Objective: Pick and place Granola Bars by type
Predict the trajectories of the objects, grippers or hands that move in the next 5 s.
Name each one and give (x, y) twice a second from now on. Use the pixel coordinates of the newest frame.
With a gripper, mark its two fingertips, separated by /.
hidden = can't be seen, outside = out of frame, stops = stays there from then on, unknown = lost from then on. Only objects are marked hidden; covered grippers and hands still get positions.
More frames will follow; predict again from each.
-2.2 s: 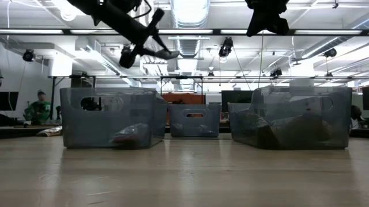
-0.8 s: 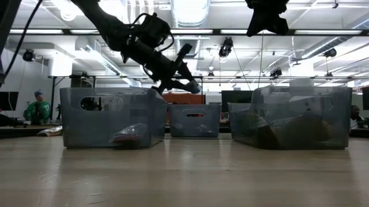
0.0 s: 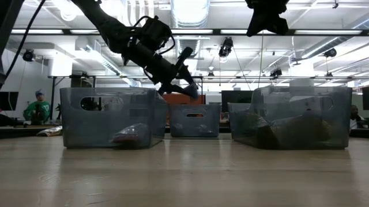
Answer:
blue-wrapped granola bar: (192, 91) (192, 104) (191, 130) stops
robot's left gripper: (193, 94)/(196, 88) (192, 96)/(197, 87) (193, 95)/(199, 86) (197, 87)/(199, 83) (196, 46)/(196, 46) (174, 16)/(174, 16) (158, 16)/(158, 16) (151, 14)/(151, 14) stops
robot's right gripper: (247, 36)/(247, 36) (247, 36)/(247, 36) (247, 36)/(247, 36) (247, 36)/(247, 36) (248, 36)/(248, 36) (247, 36)/(247, 36) (247, 34)/(247, 34) (247, 34)/(247, 34) (258, 46)/(259, 47) (268, 53)/(277, 58) (268, 56)/(281, 62)

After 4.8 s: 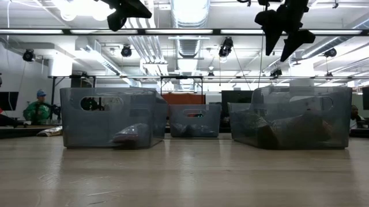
robot's right gripper: (267, 56)/(281, 61) (267, 56)/(281, 61) (272, 66)/(288, 70) (282, 94)/(299, 96) (295, 111)/(314, 111) (301, 123)/(320, 122) (299, 123)/(317, 123) (300, 133)/(317, 131) (300, 138)/(315, 136) (302, 138)/(310, 137) (305, 137)/(309, 137)

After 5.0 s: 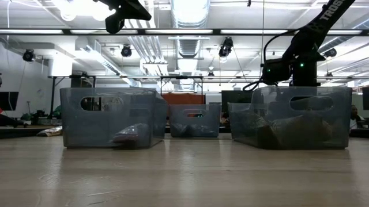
red and blue granola bar: hidden hidden (276, 89) (266, 70) (243, 44) (209, 34) (181, 25) (163, 26) (153, 32) (143, 49) (132, 68)
robot's left gripper: (150, 18)/(150, 18) (150, 18)/(150, 18) (150, 18)/(150, 18) (150, 18)/(150, 18) (139, 22)/(139, 22) (127, 2)/(127, 2) (120, 7)/(120, 7) stops
robot's right gripper: (305, 137)/(309, 137) (291, 116)/(294, 116) (276, 90)/(279, 91) (264, 72)/(267, 74) (240, 46)/(242, 49) (208, 36)/(210, 39) (175, 25)/(177, 29) (155, 24)/(158, 29) (145, 32)/(147, 36) (124, 49)/(126, 53) (114, 71)/(116, 75)

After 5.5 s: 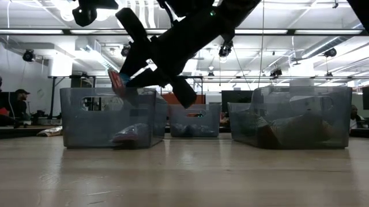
red and blue granola bar: (122, 87) (122, 87) (102, 135) stops
robot's left gripper: (118, 9)/(118, 9) (118, 9)/(118, 9) (118, 9)/(118, 9) (118, 9)/(118, 9) (118, 9)/(118, 9) (118, 9)/(118, 9) (118, 9)/(118, 9) (118, 8)/(118, 8) (120, 3)/(120, 3) (126, 0)/outside (133, 10)/(138, 3)
robot's right gripper: (115, 88)/(118, 92) (115, 87)/(119, 93) (110, 81)/(123, 99) (109, 74)/(122, 94) (115, 66)/(119, 72) (120, 70)/(120, 70) (135, 31)/(135, 31) outside outside outside outside

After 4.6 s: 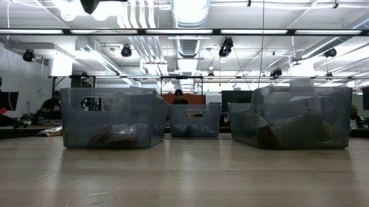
robot's left gripper: outside (132, 15)/(138, 8) (127, 37)/(135, 33) (106, 62)/(115, 61) (106, 76)/(114, 76) (103, 83)/(111, 83) (106, 84)/(113, 84) (98, 86)/(105, 87) (100, 87)/(108, 87) (104, 88)/(112, 88) (102, 92)/(111, 92)

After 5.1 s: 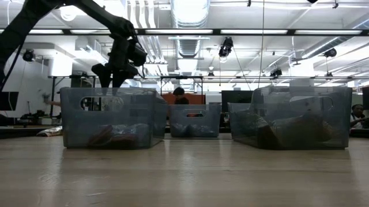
robot's left gripper: (103, 92)/(111, 92) (103, 92)/(111, 92) (103, 95)/(111, 95) (104, 79)/(114, 78) (88, 73)/(99, 72) (84, 88)/(96, 85) (62, 108)/(77, 109) (65, 114)/(78, 117) (66, 117)/(78, 120) (73, 117)/(84, 119) (71, 125)/(81, 129)

